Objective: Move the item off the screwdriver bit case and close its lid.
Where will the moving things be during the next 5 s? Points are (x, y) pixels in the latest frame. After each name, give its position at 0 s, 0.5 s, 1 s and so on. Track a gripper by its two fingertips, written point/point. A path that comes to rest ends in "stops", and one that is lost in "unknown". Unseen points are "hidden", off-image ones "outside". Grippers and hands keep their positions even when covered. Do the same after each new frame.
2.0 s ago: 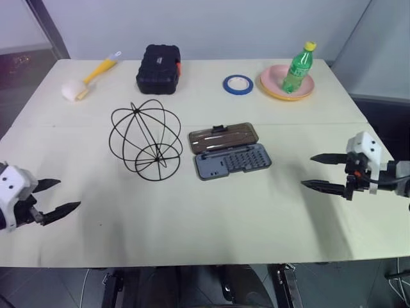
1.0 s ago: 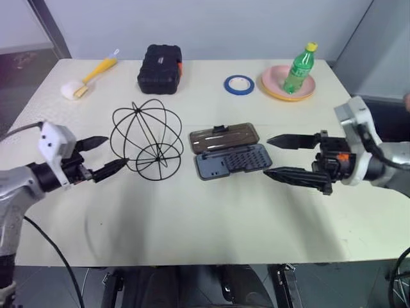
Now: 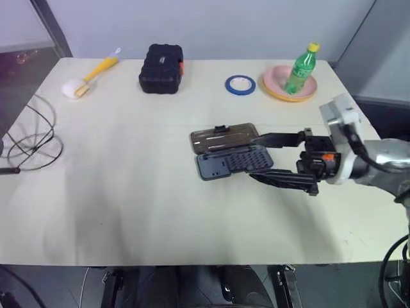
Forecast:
black wire rack: (28, 136) (26, 139) (31, 137) (4, 148) (29, 136) (23, 141) (23, 141) (23, 141) (18, 146) (13, 151) (11, 153)
gray screwdriver bit case with brown lid: (232, 151) (234, 151) (238, 151) (227, 151) (241, 151) (235, 151) (235, 151) (235, 151) (223, 155) (210, 158) (200, 165)
left gripper: (19, 169)/(20, 171) (22, 180)/(37, 188) (81, 164)/(102, 185) (160, 144)/(165, 171) (184, 117)/(192, 137) (201, 124)/(209, 142) (194, 128)/(205, 142) (206, 137)/(206, 141) (189, 142)/(190, 145) (173, 146)/(173, 150) (161, 151)/(161, 155)
right gripper: (250, 141)/(247, 174) (247, 138)/(243, 170) (245, 136)/(240, 167) (239, 113)/(230, 140) (254, 153)/(247, 198) (263, 169)/(252, 210) (269, 164)/(252, 202) (264, 159)/(247, 197) (270, 161)/(253, 195) (277, 162)/(260, 193) (276, 160)/(260, 191)

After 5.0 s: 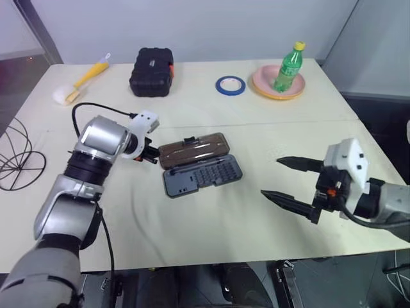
black wire rack: (11, 153) (15, 154) (17, 149) (22, 144) (23, 142) (24, 142) (23, 143) (20, 145) stops
gray screwdriver bit case with brown lid: (200, 165) (194, 172) (197, 170) (201, 170) (203, 170) (207, 169) (206, 178) (200, 191) (195, 203) stops
left gripper: (161, 151)/(161, 155) (159, 154)/(159, 157) (158, 143)/(158, 146) (167, 135)/(170, 142) (177, 140)/(182, 151) (180, 147)/(182, 153) (178, 150)/(179, 156) (173, 143)/(174, 155) (168, 135)/(169, 155) (173, 203)/(173, 209) (175, 221)/(176, 224)
right gripper: (276, 160)/(260, 191) (274, 162)/(258, 193) (273, 165)/(258, 196) (275, 165)/(259, 196) (277, 166)/(260, 196) (278, 165)/(260, 196) (273, 164)/(257, 195) (262, 159)/(249, 190) (252, 154)/(242, 185) (230, 157)/(223, 183) (224, 162)/(219, 177)

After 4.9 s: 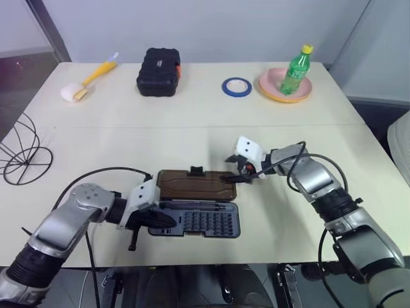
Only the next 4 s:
gray screwdriver bit case with brown lid: (195, 203) (194, 202) (193, 198) (195, 199) (196, 199) (199, 200) (197, 205) (195, 209) (193, 213)
left gripper: (176, 222)/(176, 225) (174, 217)/(174, 219) (176, 215)/(176, 218) (173, 198)/(173, 200) (170, 180)/(170, 183) (170, 167)/(170, 169) (178, 176)/(177, 179) (185, 186)/(184, 189) (190, 193)/(188, 197)
right gripper: (225, 160)/(219, 178) (220, 170)/(219, 173) (218, 166)/(218, 168) (225, 158)/(222, 172) (232, 151)/(225, 177) (253, 144)/(240, 178) (230, 175)/(222, 198) (208, 206)/(205, 219) (190, 232)/(190, 235)

